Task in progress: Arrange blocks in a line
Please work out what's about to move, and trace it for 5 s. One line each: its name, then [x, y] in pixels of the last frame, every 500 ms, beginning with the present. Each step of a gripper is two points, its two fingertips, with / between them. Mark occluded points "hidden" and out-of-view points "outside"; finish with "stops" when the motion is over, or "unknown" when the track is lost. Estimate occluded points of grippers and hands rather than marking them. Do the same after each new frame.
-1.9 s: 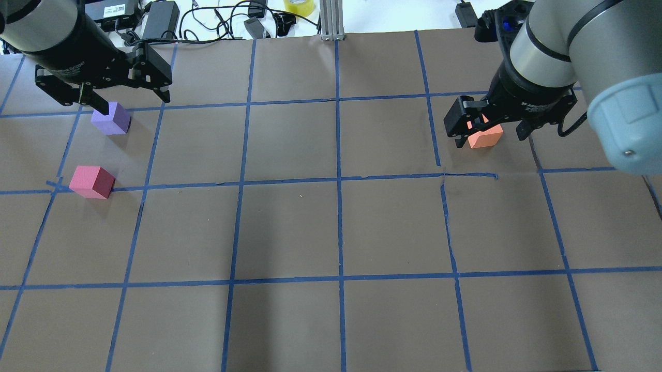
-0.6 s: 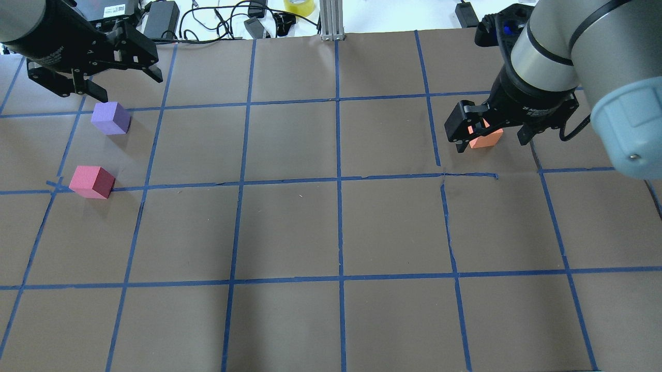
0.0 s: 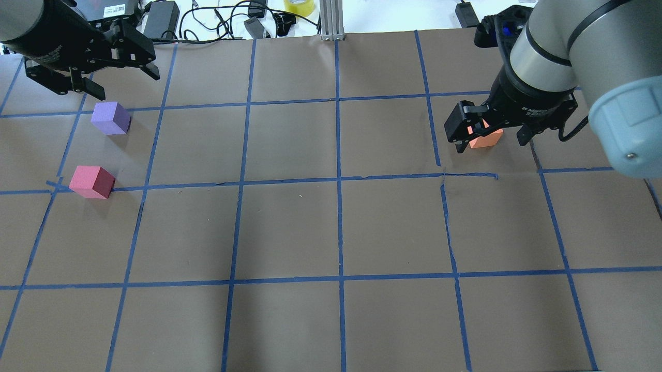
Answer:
robot's left gripper: [106, 94]/[156, 75] [111, 101]/[161, 82] [114, 112]/[163, 93] [116, 115]/[165, 97] [120, 114]/[168, 97] [119, 111]/[166, 94] [118, 109]/[165, 93] [116, 107]/[164, 90] [116, 105]/[164, 88] [120, 107]/[167, 91] [122, 112]/[169, 96]
robot's right gripper: [460, 147]/[517, 141] [462, 145]/[518, 138] [462, 143]/[519, 137] [466, 137]/[520, 130] [486, 124]/[534, 117] [489, 120]/[529, 109] [482, 121]/[519, 110] [476, 122]/[512, 115] [472, 128]/[507, 123] [469, 127]/[502, 123] [473, 120]/[494, 117]

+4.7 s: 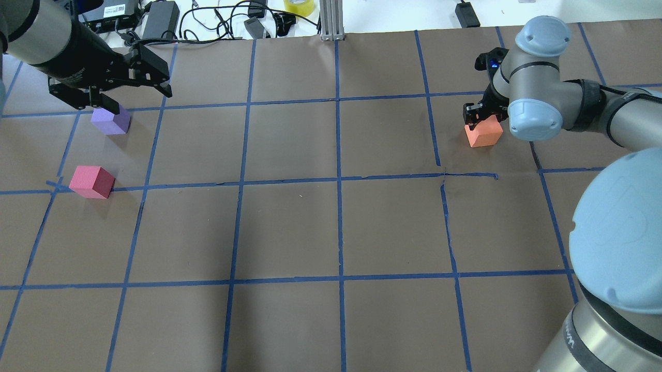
orange block: [483, 130] [470, 118] [435, 117] [386, 125] [341, 132] [328, 139] [322, 145] stops
robot's left gripper: [121, 109]/[168, 93] [121, 112]/[169, 96] [120, 110]/[167, 93] [121, 112]/[169, 96] [122, 117]/[171, 101] [109, 125]/[162, 107] [109, 129]/[163, 112] [106, 130]/[162, 115] [108, 129]/[164, 114] [113, 127]/[167, 113] [154, 107]/[204, 97]
robot's right gripper: [471, 126]/[496, 123] [466, 112]/[487, 110] [414, 107]/[437, 106] [361, 116]/[383, 116] [332, 125]/[353, 125] [319, 133]/[339, 133] [314, 139]/[334, 140] [307, 136]/[341, 138] [323, 116]/[361, 118] [378, 91]/[423, 89] [433, 81]/[484, 76]

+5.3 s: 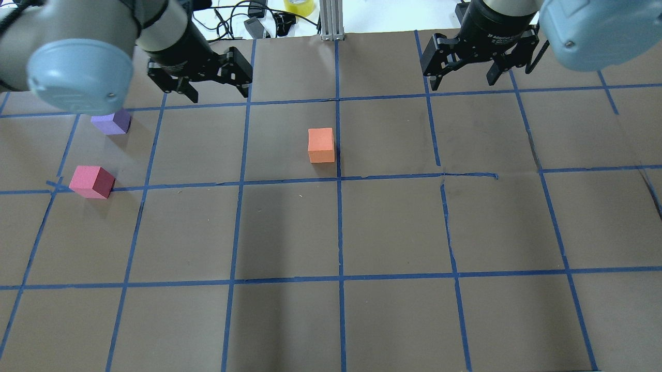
orange block: [322, 146] [322, 146] [321, 145] [303, 139] [286, 133] [262, 124] [164, 111] [108, 115] [93, 122] [89, 127] [88, 126]
robot's left gripper: [198, 99]/[244, 93] [271, 109]/[310, 104] [291, 124]/[327, 121] [302, 138]/[336, 134] [304, 139]/[325, 136] [244, 117]/[261, 113] [158, 103]/[176, 101] [100, 106]/[117, 107] [87, 114]/[104, 114] [86, 121]/[102, 121] [84, 119]/[101, 119]
robot's right gripper: [435, 85]/[487, 81] [441, 97]/[494, 91] [455, 104]/[509, 99] stops

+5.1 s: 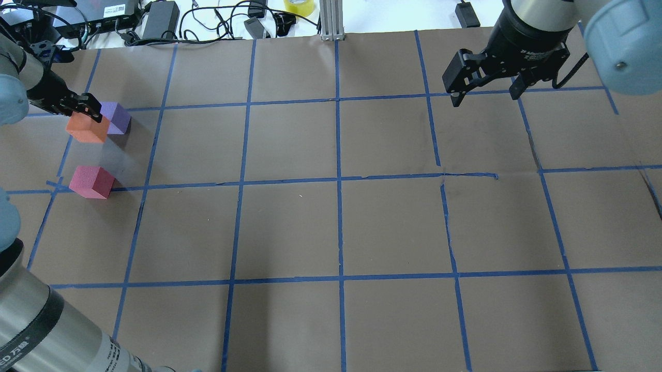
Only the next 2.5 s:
orange block: [88, 126] [94, 134] [95, 141] [100, 142] stops
robot's left gripper: [83, 119]/[100, 119] [90, 126]/[106, 126] [92, 134]/[108, 134] [96, 139]/[111, 139] [85, 127]/[110, 127] [90, 94]/[131, 85]

